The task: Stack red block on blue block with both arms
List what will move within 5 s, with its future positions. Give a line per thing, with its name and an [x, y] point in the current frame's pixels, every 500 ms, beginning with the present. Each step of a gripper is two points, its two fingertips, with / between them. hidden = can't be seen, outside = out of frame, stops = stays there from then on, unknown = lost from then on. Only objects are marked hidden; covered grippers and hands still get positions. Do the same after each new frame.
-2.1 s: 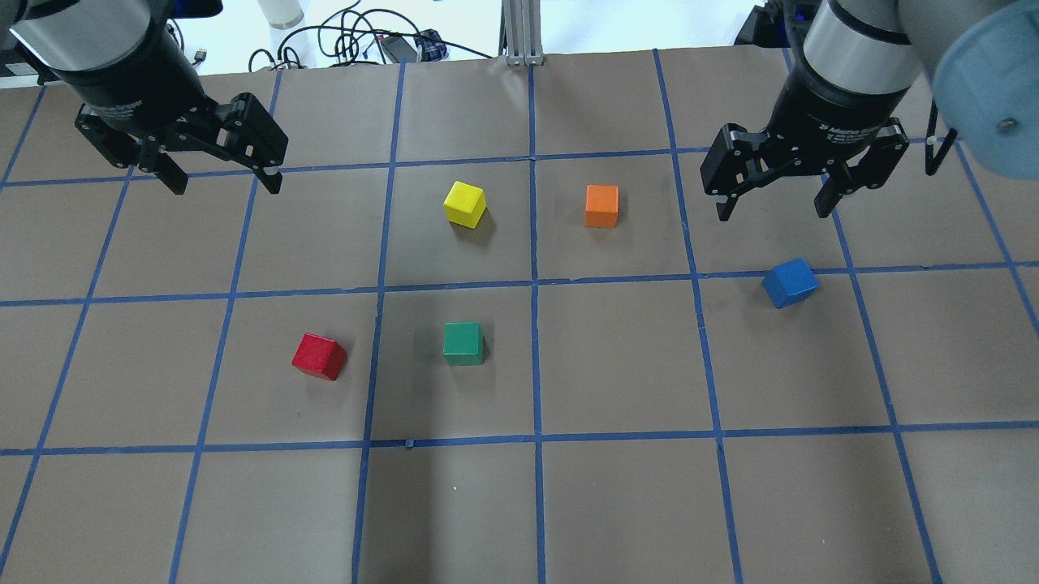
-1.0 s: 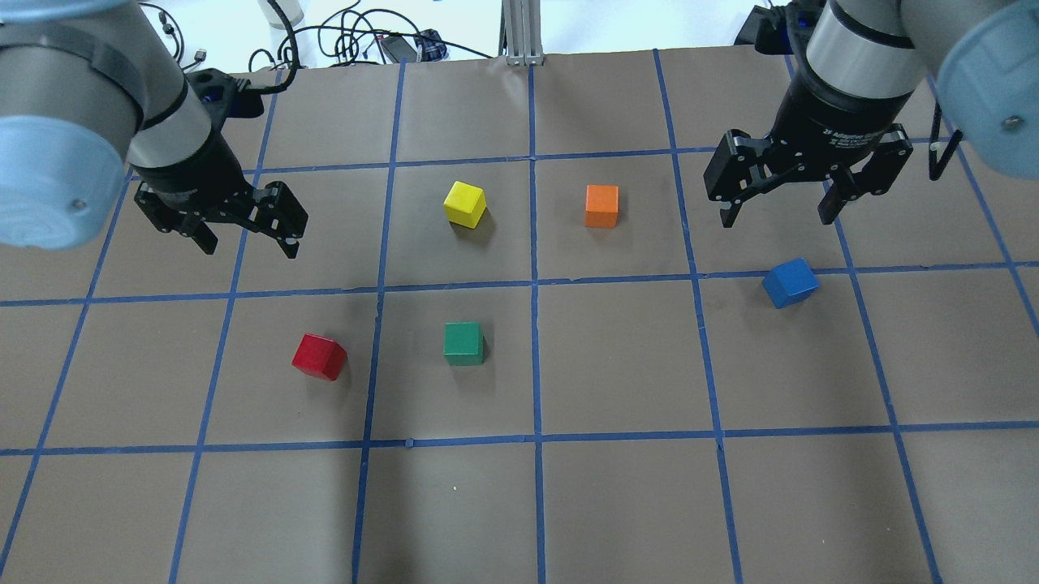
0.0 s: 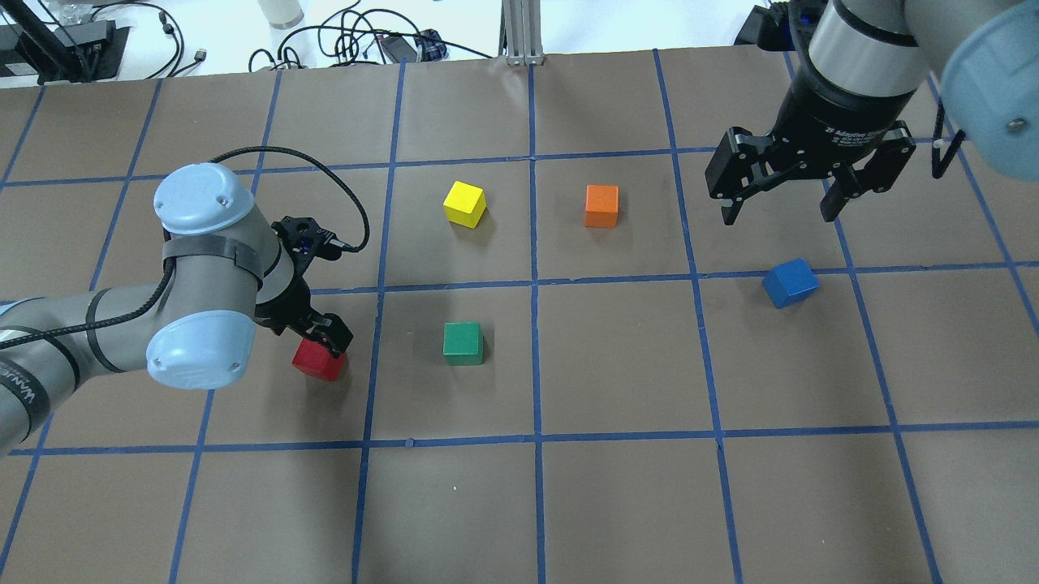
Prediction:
red block: [320, 357] [320, 357] [317, 350] [363, 302] [455, 257] [494, 260] [526, 262] stops
robot's left gripper: [284, 331]/[337, 351] [285, 343]/[337, 360] [299, 347]/[335, 354] [342, 299]/[376, 302] [445, 253]/[481, 253] [502, 249]/[536, 250] [507, 258]/[541, 259] [462, 213]/[521, 215] [372, 108]/[444, 107] [313, 69]/[395, 65] [295, 64]/[380, 61]
robot's right gripper: [730, 217]/[821, 215] [730, 216]/[821, 213] [730, 215]/[821, 213] [730, 216]/[821, 214] [729, 215]/[820, 213] [726, 215]/[816, 213] [732, 217]/[822, 215] [735, 217]/[825, 215] [718, 227]/[803, 226] [640, 210]/[714, 213] [573, 212]/[638, 216]

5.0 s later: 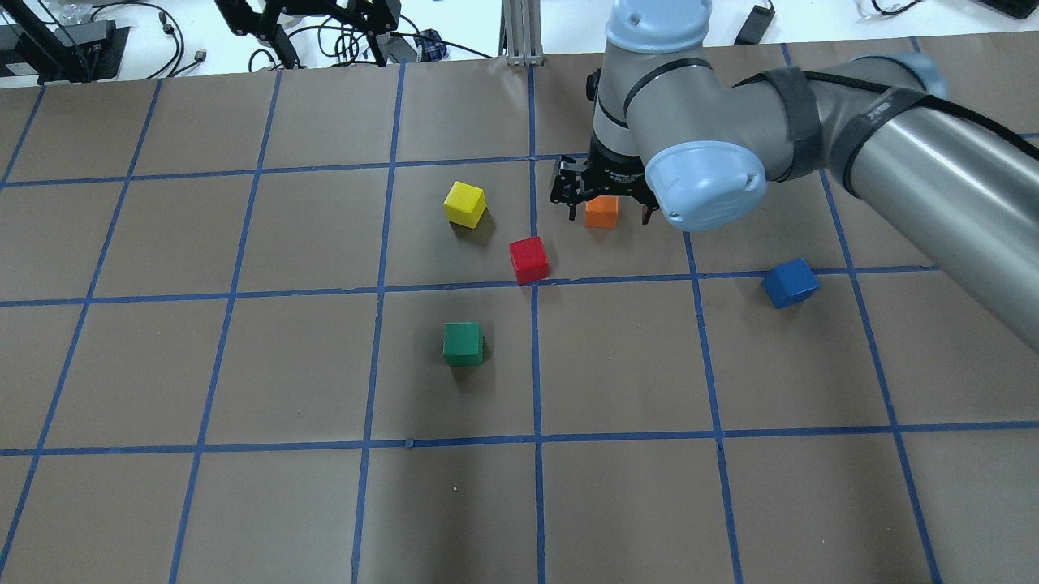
red block: [529, 260] [529, 260] [529, 260] [530, 261] [534, 260] [544, 253] [631, 234] [746, 251] [807, 271] stops
robot's left gripper: [296, 63]/[381, 61] [292, 69]/[376, 67] [271, 81]/[356, 85] [276, 130]/[357, 136] [279, 138]/[359, 147] [277, 150]/[356, 160] [277, 154]/[357, 163] [273, 151]/[354, 159] [275, 143]/[355, 150] [283, 141]/[363, 147] [291, 143]/[370, 148]
robot's right gripper: [577, 212]/[643, 216] [526, 236]/[586, 234] [516, 253]/[573, 245] [508, 265]/[563, 253] [509, 268]/[557, 255] [525, 258]/[557, 250] [618, 227]/[655, 222] [732, 253]/[769, 246] [796, 274]/[830, 262] [801, 280]/[833, 267] [798, 283]/[830, 270]

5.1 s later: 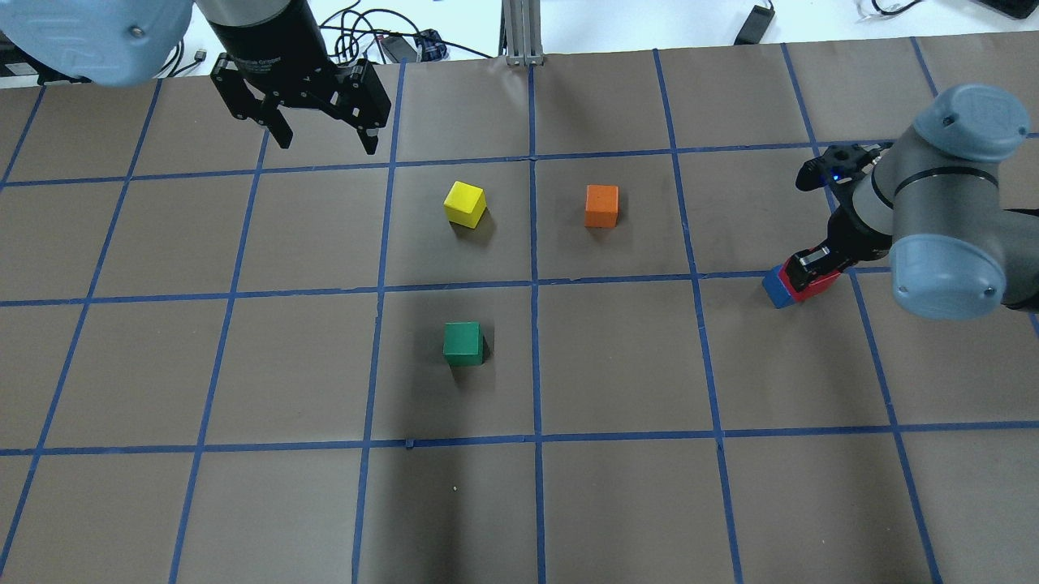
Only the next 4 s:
robot's left gripper: [291, 143]/[370, 148] [283, 141]/[363, 146] [274, 132]/[354, 135] stops
robot's right gripper: [798, 282]/[830, 270] [796, 279]/[828, 267] [795, 278]/[836, 263] [800, 274]/[857, 254] [848, 245]/[921, 229] [819, 230]/[904, 226] [768, 224]/[853, 222] [740, 221]/[826, 226] [728, 218]/[813, 225]

